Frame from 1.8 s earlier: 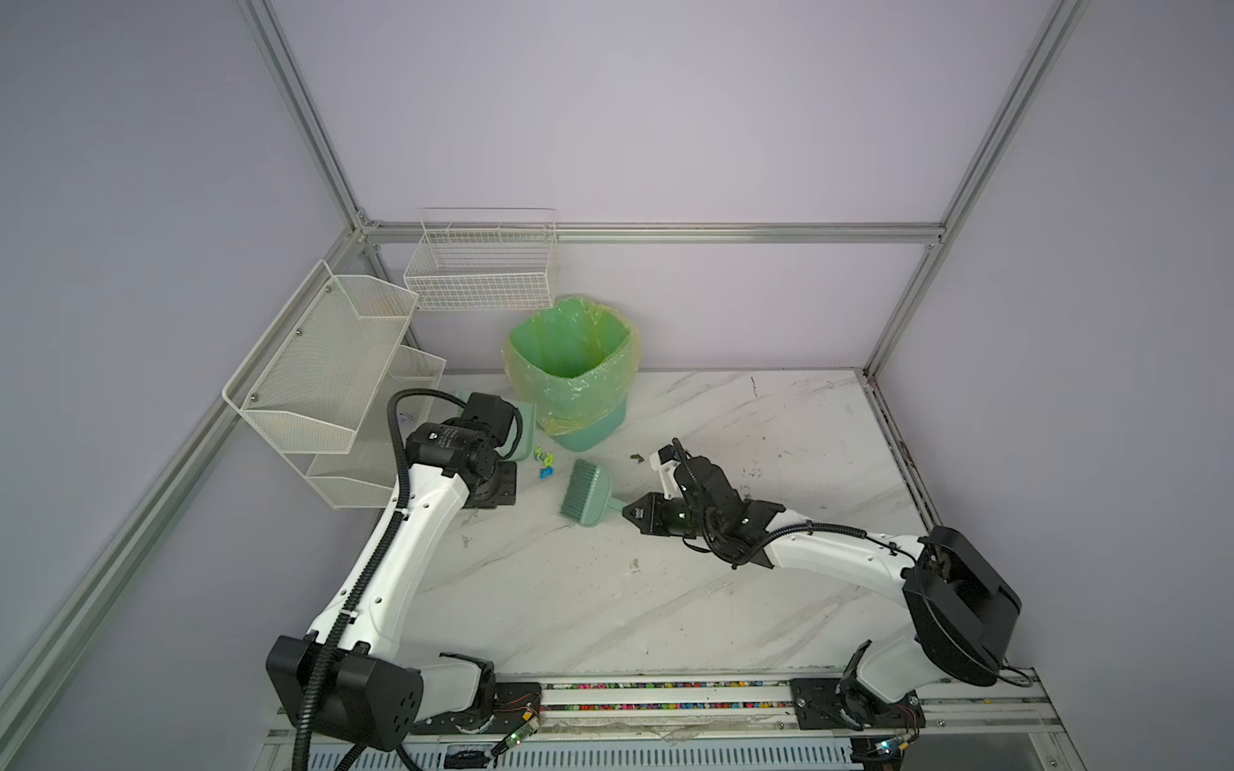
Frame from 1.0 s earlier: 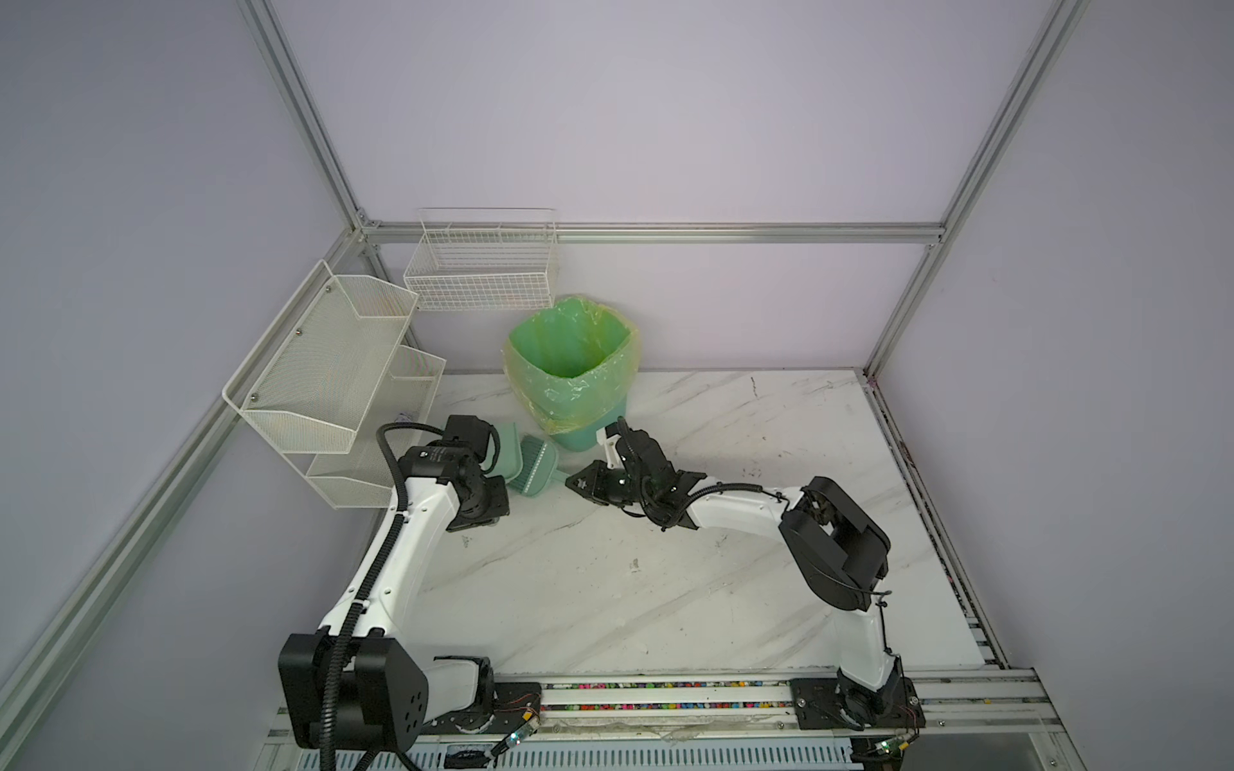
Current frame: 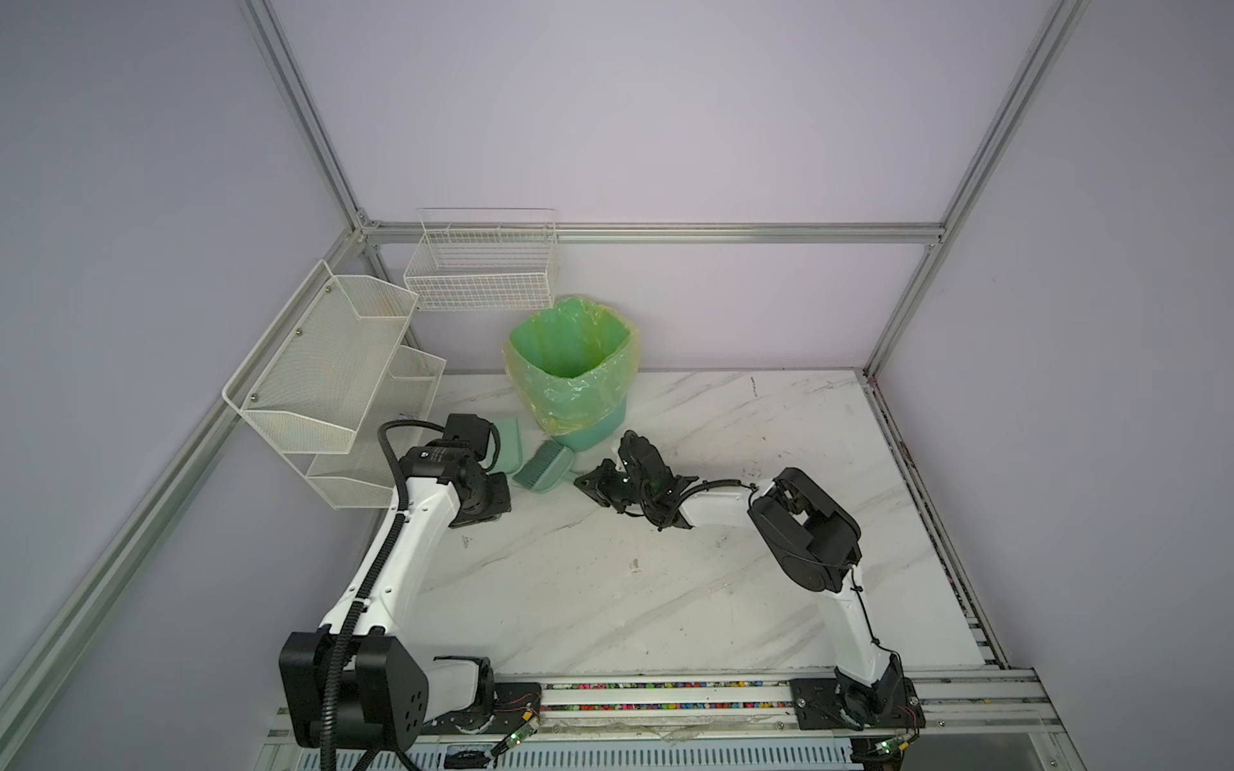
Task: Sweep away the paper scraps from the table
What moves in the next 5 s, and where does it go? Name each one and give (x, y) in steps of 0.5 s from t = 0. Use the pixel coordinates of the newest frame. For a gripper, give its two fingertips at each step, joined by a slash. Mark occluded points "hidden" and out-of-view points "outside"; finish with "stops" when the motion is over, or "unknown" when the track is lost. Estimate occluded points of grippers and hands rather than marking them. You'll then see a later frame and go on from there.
green dustpan: (497, 453) (513, 461) (559, 476) (593, 497) (617, 517) (624, 531) (631, 540) (636, 537) (634, 530) (628, 524) (627, 522)
green hand brush: (550, 466) (598, 484) (652, 478) (681, 437) (703, 429) (705, 431) (701, 430) (688, 433) (665, 449) (644, 473) (632, 455)
yellow-green paper scrap: hidden hidden hidden (652, 482) (652, 482) (652, 482) (652, 482) (652, 482) (648, 486) (635, 512) (627, 525)
green and blue paper scrap: hidden hidden hidden (657, 474) (657, 474) (657, 474) (657, 474) (657, 474) (654, 481) (641, 506) (633, 518)
robot's left gripper: (489, 511)/(489, 511) (501, 515)/(501, 515) (539, 529)/(540, 529) (567, 544)/(568, 544) (585, 565)/(585, 565) (590, 575)/(590, 575) (599, 583)/(599, 583) (605, 587)/(606, 587) (603, 572)/(604, 572) stops
robot's right gripper: (576, 483)/(578, 486) (626, 499)/(629, 502) (678, 498)/(680, 501) (701, 456)/(704, 459) (721, 445)/(725, 446) (723, 444)/(728, 444) (718, 441)/(723, 441) (707, 437)/(712, 437) (682, 453)/(687, 452) (666, 484)/(670, 482) (661, 464)/(666, 462)

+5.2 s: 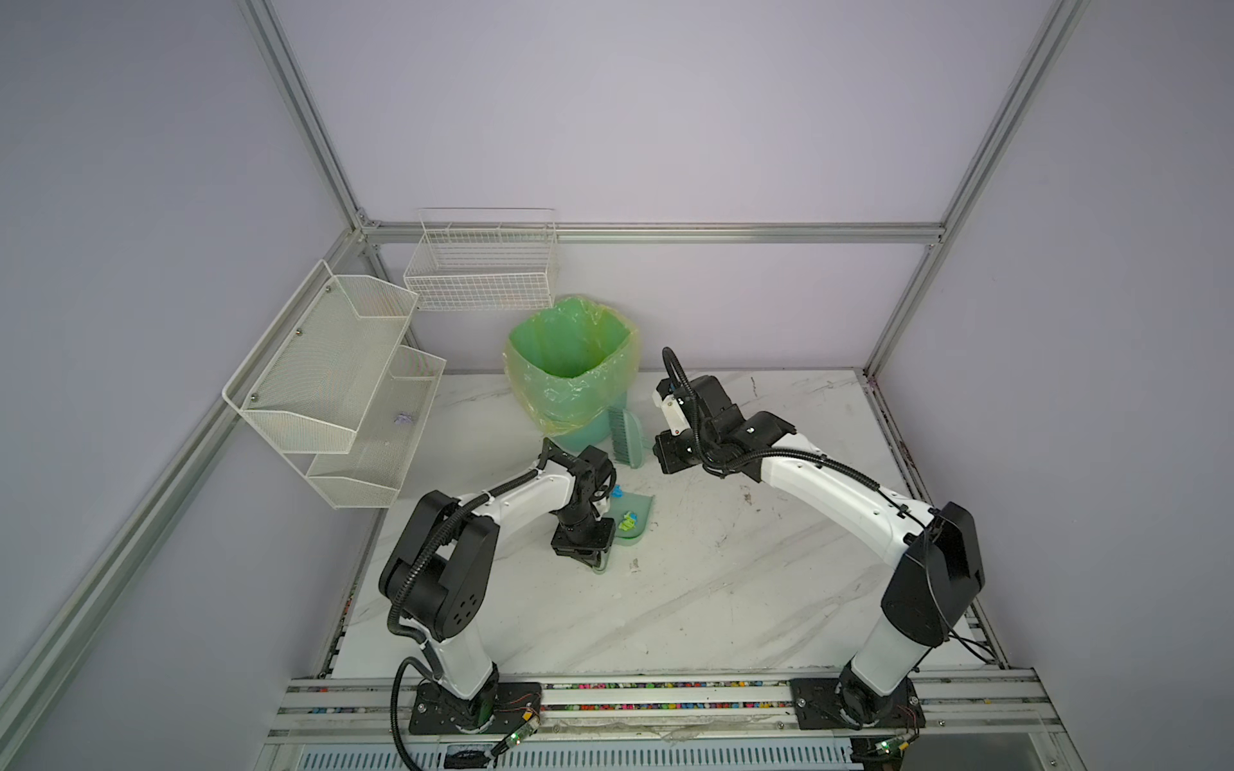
green dustpan: (627, 522) (627, 522) (626, 519) (625, 511) (634, 460) (644, 414) (669, 426) (667, 416) (621, 363) (578, 319) (553, 316)
green hand brush: (629, 438) (632, 463) (641, 474) (657, 463) (718, 426) (725, 430) (729, 432) (729, 434) (727, 442) stops
blue paper scrap: (617, 493) (616, 503) (615, 509) hidden hidden (621, 430) (646, 439) (644, 428) hidden hidden hidden
yellow-green paper scrap: (627, 524) (627, 524) (627, 524) (629, 522) (637, 477) (648, 438) (673, 449) (667, 439) (624, 387) (590, 345) hidden
green and blue paper scrap: (632, 518) (632, 518) (634, 518) (636, 518) (646, 471) (657, 430) (684, 443) (679, 434) (635, 381) (600, 339) hidden
robot's left gripper: (597, 565)/(597, 565) (597, 565)/(597, 565) (596, 566)/(597, 566) (597, 554)/(598, 554) (604, 514)/(604, 514) (616, 472)/(617, 472) (639, 482)/(640, 482) (635, 470)/(635, 470) (626, 407)/(626, 407) (559, 381)/(559, 381) (523, 374)/(523, 374)
robot's right gripper: (653, 452)/(658, 451) (652, 474)/(656, 472) (657, 495)/(661, 494) (684, 477)/(688, 477) (742, 448)/(746, 449) (746, 452)/(750, 453) stops

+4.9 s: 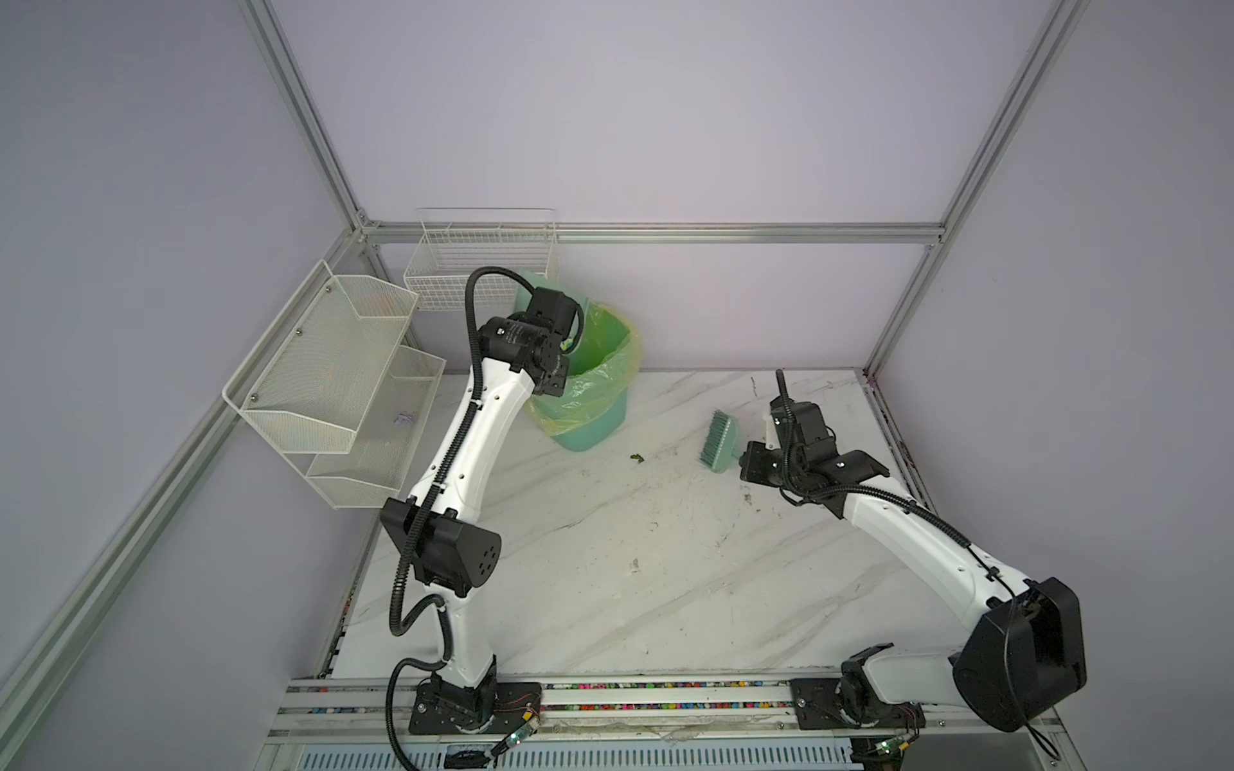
green dustpan: (555, 316) (542, 315) (540, 319) (578, 324) (627, 329) (662, 370) (674, 391) (688, 421) (704, 459) stops
green hand brush: (723, 443) (723, 443) (728, 439) (730, 437) (732, 436) (738, 431) (764, 410) (761, 403) (738, 407) (717, 439) (712, 457)
robot's left gripper: (531, 377)/(531, 377) (507, 365)/(507, 365) (506, 357)/(506, 357) (508, 346)/(509, 347) (572, 361)/(572, 361) (623, 421)/(624, 421) (640, 440)/(640, 440) (665, 475)/(665, 475) (666, 495)/(667, 496) stops
robot's right gripper: (742, 461)/(746, 462) (742, 460)/(747, 461) (748, 457)/(753, 458) (751, 460)/(755, 461) (752, 458)/(756, 459) (752, 457)/(757, 458) (771, 442)/(775, 444) (785, 423)/(789, 425) (760, 433)/(764, 435) (739, 459)/(742, 461) (733, 474)/(736, 476)

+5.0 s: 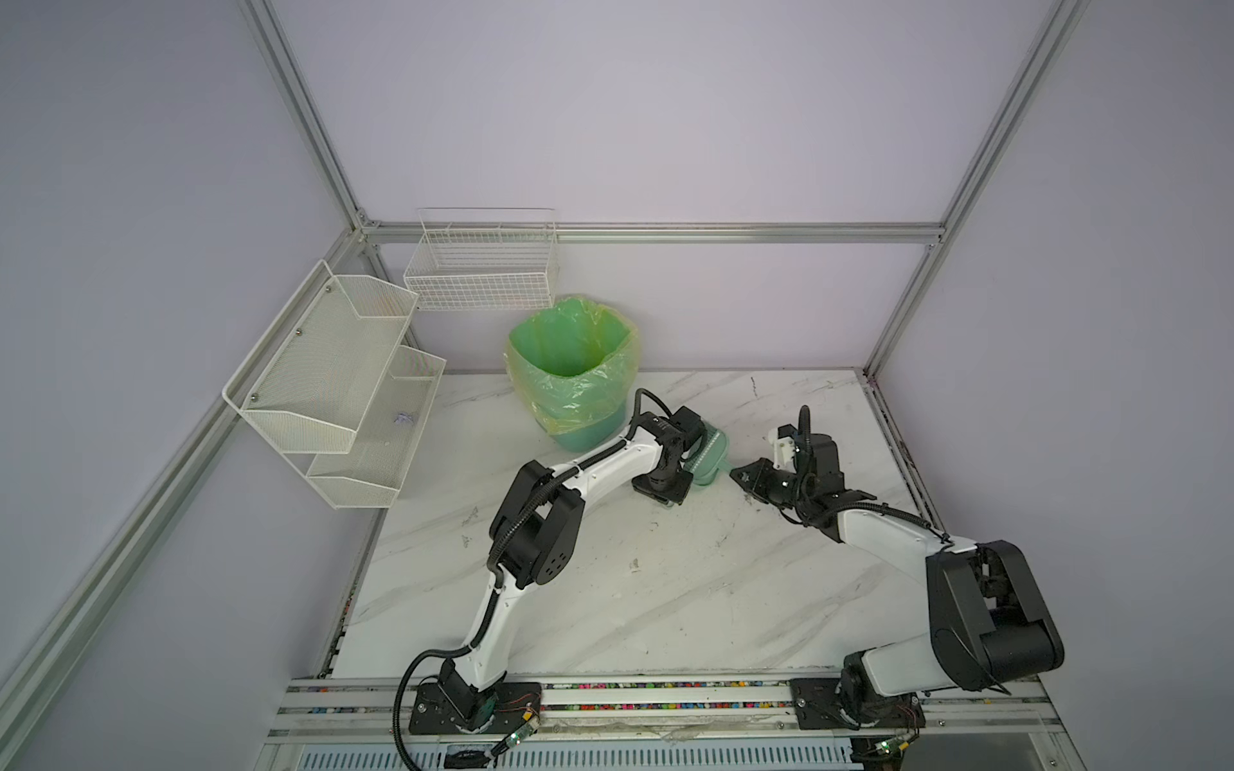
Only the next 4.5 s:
robot's left gripper: (666, 498)/(667, 498) (657, 494)/(669, 500) (641, 471)/(669, 482) (585, 449)/(633, 465) (473, 475)/(525, 468) (446, 492)/(495, 475) (446, 485)/(494, 471) (456, 486)/(504, 478) stops
robot's right gripper: (733, 474)/(736, 476) (733, 479)/(740, 484) (734, 476)/(754, 489) (754, 446)/(791, 463) (795, 426)/(841, 444) (840, 442)/(889, 468) (833, 450)/(879, 476) (830, 444)/(876, 470) (796, 446)/(843, 460) (793, 441)/(839, 453)

